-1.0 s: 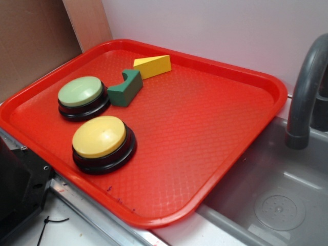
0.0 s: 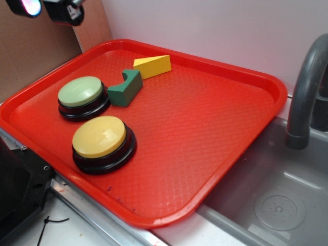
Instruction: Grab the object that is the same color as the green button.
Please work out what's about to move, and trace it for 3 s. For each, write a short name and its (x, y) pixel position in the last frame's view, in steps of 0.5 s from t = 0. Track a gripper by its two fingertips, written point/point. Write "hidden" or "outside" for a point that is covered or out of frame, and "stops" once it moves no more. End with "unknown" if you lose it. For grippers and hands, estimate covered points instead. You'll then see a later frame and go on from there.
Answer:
green arch block: (126, 89) (126, 89) (126, 89) (125, 89) (125, 89) (125, 75) (125, 61)
robot's right gripper: (39, 15)/(71, 19) (70, 34)/(103, 39) (90, 53)/(123, 58) (114, 79)/(147, 83) (125, 93)/(158, 98) (130, 96)/(148, 100) (130, 62)/(145, 69)

